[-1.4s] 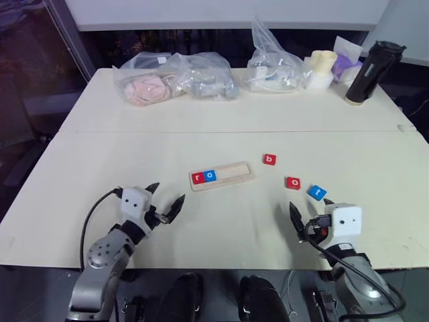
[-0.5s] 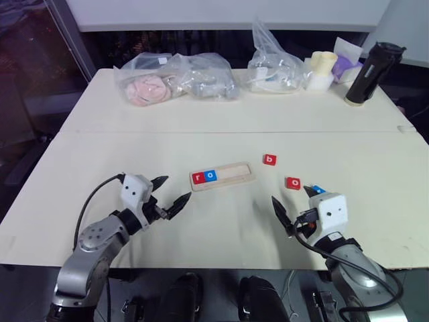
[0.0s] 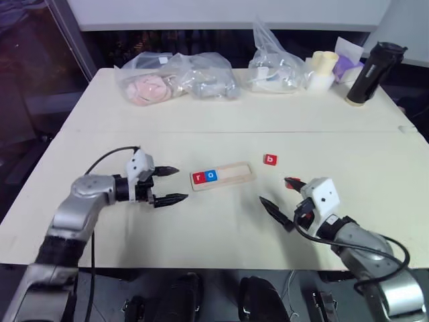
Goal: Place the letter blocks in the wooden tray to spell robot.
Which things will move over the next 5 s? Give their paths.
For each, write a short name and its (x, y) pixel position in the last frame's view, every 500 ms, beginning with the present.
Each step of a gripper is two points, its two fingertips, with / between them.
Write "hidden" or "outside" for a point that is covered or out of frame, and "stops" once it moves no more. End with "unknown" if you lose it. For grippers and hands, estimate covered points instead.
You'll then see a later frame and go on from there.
wooden tray: (223, 176) (225, 176) (226, 175) (228, 175) (228, 176) (230, 178) (234, 193) (244, 211) (248, 219) stops
red letter r block: (199, 178) (201, 177) (202, 177) (204, 176) (204, 177) (207, 179) (210, 192) (217, 206) (220, 215) stops
blue letter o block: (211, 176) (213, 175) (215, 175) (216, 175) (216, 176) (220, 177) (225, 192) (232, 207) (236, 215) stops
left gripper: (179, 170)/(188, 195) (189, 169)/(196, 193) (199, 168)/(203, 191) (204, 167)/(208, 191) (205, 168)/(209, 192) (206, 171)/(209, 193) (210, 183)/(211, 207) (219, 197)/(218, 222) (221, 204)/(220, 232) stops
right gripper: (259, 197)/(284, 178) (261, 200)/(283, 178) (262, 204)/(282, 177) (262, 204)/(282, 176) (260, 204)/(279, 176) (259, 204)/(279, 175) (259, 202)/(278, 174) (259, 204)/(278, 175) stops

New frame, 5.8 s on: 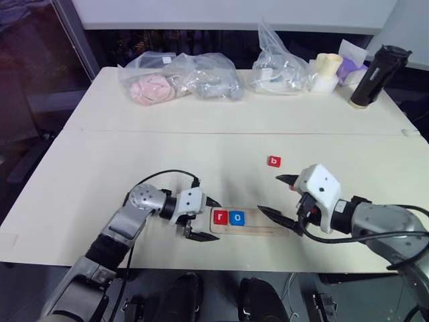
wooden tray: (249, 221) (248, 221) (247, 221) (246, 220) (242, 219) (236, 217) stops
red letter r block: (221, 217) (221, 219) (221, 221) (219, 220) (215, 219) (210, 218) stops
blue letter o block: (237, 218) (237, 218) (237, 219) (236, 218) (231, 217) (225, 215) stops
red letter b block: (274, 162) (274, 161) (275, 161) (273, 160) (268, 159) (259, 157) (258, 157) (276, 164) (303, 189) (303, 211) (302, 213)
red letter o block: (297, 186) (297, 186) (297, 186) hidden hidden hidden hidden hidden (286, 180) stops
left gripper: (222, 207)/(220, 239) (220, 206)/(219, 238) (218, 206)/(217, 237) (201, 186)/(205, 218) (192, 173)/(199, 206) (193, 167)/(201, 200) (195, 164)/(203, 197) (198, 166)/(205, 198) (202, 168)/(208, 201) stops
right gripper: (257, 206)/(276, 177) (256, 206)/(274, 178) (255, 207)/(273, 178) (258, 177)/(282, 162) (257, 160)/(284, 155) (249, 159)/(277, 155) (248, 160)/(271, 155) (270, 168)/(284, 164) (296, 193)/(311, 188) (292, 215)/(310, 205) (284, 216)/(305, 193)

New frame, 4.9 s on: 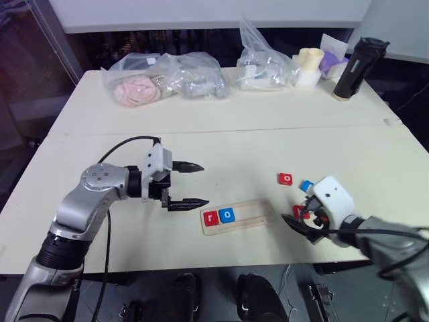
red letter b block: (301, 212) (304, 214) (305, 214) (305, 213) (287, 210) (256, 209) (246, 213) (245, 212) stops
right gripper: (281, 215)/(306, 195) (294, 225)/(304, 197) (303, 234)/(302, 203) (300, 230)/(300, 205) (285, 217)/(284, 202) (254, 217)/(253, 201) (244, 220)/(242, 205) (243, 220)/(240, 201) (247, 210)/(243, 180) (256, 198)/(265, 178) (265, 186)/(286, 176)

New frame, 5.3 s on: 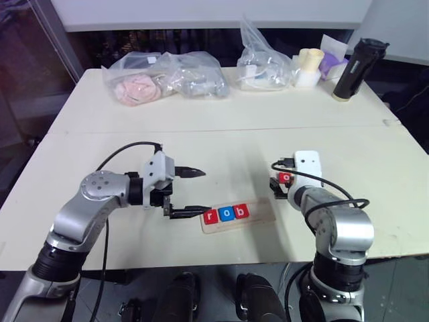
red letter o block: (285, 178) (281, 177) (295, 188) (301, 205) (302, 210) (303, 212) (304, 214) (303, 212) (274, 209) (261, 210) (257, 211)
right gripper: (271, 178)/(299, 175) (273, 180)/(291, 177) (289, 192)/(304, 188) (293, 210)/(310, 204) (298, 219)/(310, 206) (303, 227)/(309, 203) (305, 232)/(306, 201) (302, 222)/(303, 204) (275, 217)/(273, 201) (263, 218)/(260, 201) (259, 218)/(256, 201)

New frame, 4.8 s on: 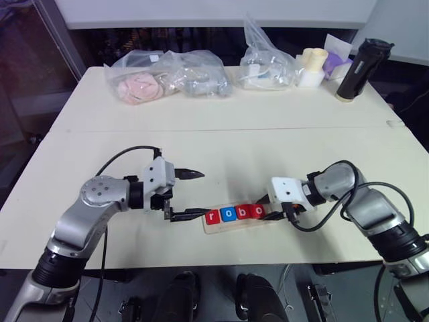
blue letter t block: hidden hidden hidden hidden (309, 187) (307, 185) (304, 185) (304, 189) (300, 195) (295, 202) (298, 204)
right gripper: (259, 219)/(256, 203) (259, 220)/(255, 199) (258, 222)/(252, 196) (257, 224)/(250, 193) (274, 184)/(288, 164) (294, 176)/(323, 176) (290, 183)/(315, 187) (294, 191)/(314, 191) (293, 199)/(309, 196) (290, 207)/(304, 198) (295, 213)/(304, 194)

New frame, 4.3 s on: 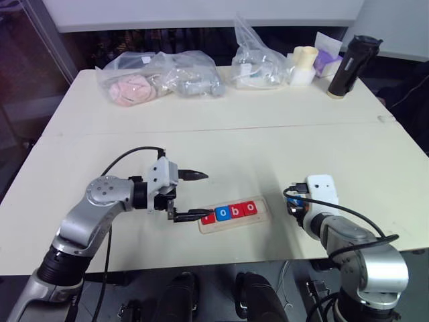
blue letter t block: (294, 201) (297, 203) (300, 206) (299, 206) (293, 204) (287, 202) (273, 203) (268, 207) (266, 207) stops
right gripper: (288, 205)/(304, 200) (293, 210)/(304, 196) (298, 216)/(304, 192) (299, 217)/(301, 190) (293, 213)/(294, 192) (287, 209)/(286, 194) (274, 211)/(272, 196) (270, 214)/(266, 199) (269, 214)/(264, 199) (270, 212)/(266, 193) (272, 209)/(270, 182)

